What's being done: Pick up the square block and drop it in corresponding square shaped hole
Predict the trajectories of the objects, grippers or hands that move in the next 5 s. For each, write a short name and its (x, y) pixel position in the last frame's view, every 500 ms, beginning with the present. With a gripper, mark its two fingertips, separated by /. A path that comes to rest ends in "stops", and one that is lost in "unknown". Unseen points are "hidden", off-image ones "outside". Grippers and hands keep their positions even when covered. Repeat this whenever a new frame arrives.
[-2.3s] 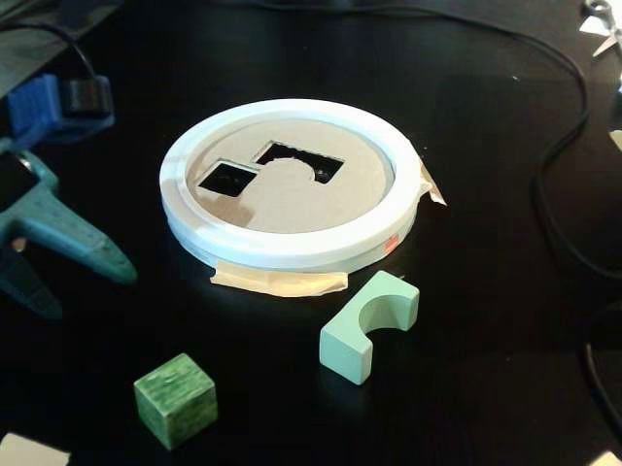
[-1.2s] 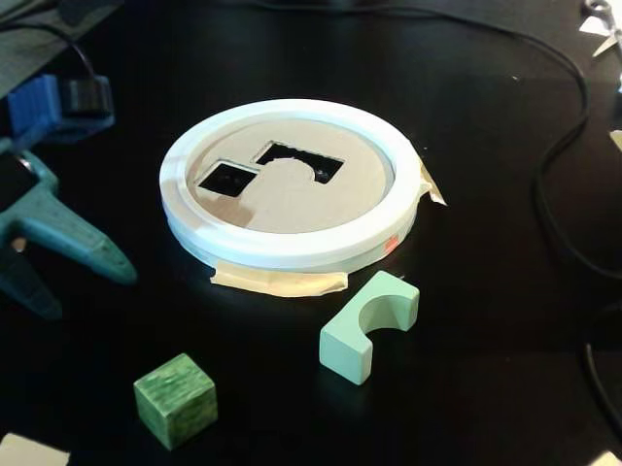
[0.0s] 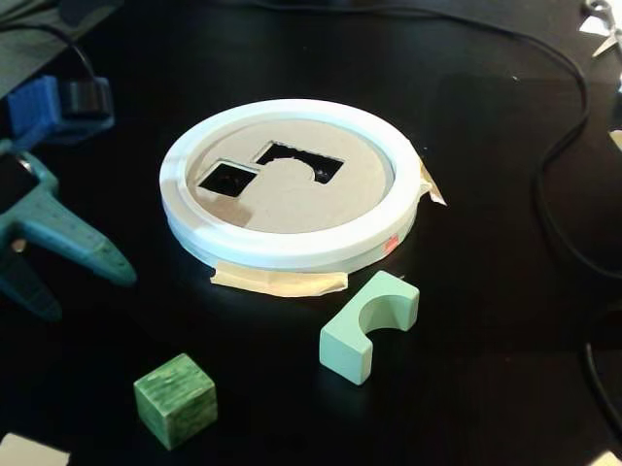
green marbled cube: (176, 401) (176, 401) (176, 401) (176, 401) (176, 401) (176, 401) (173, 399) (159, 390) (146, 381) (153, 365) (165, 232)
gripper: (70, 310)/outside (70, 310)/outside (95, 261)/(8, 355) (116, 267)/(7, 343) (114, 317)/(1, 386) (114, 335)/outside (114, 338)/(40, 382) (123, 339)/(66, 376) (125, 338)/(89, 361) (126, 336)/(95, 357) (138, 226)/(108, 247)

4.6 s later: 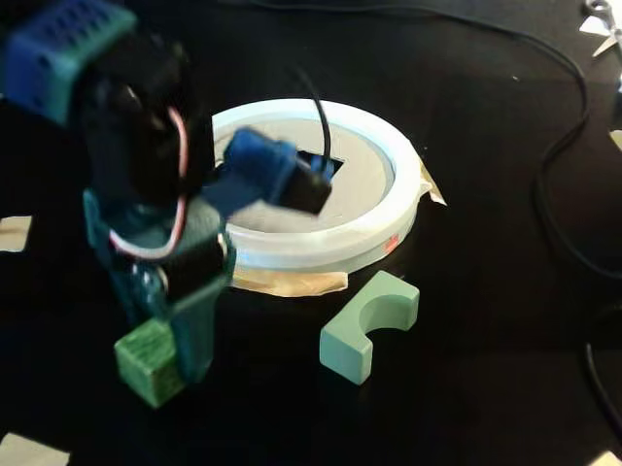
green marbled cube: (155, 362) (168, 199) (209, 134) (223, 163) (227, 172) stops
gripper: (135, 326)/(104, 347) (153, 189)/(126, 208) (192, 138)/(177, 155) (204, 155)/(192, 172) (203, 150)/(170, 198) (185, 123)/(140, 178) (190, 166)/(142, 222) (207, 173)/(170, 229) (185, 166)/(141, 222) (112, 139)/(43, 202) (25, 219)/outside

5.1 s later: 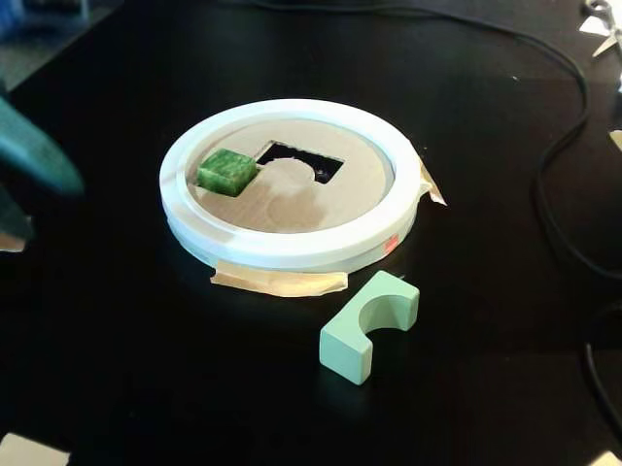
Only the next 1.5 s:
gripper: (39, 238)/outside (54, 309)/outside (52, 317)/outside (51, 317)/outside

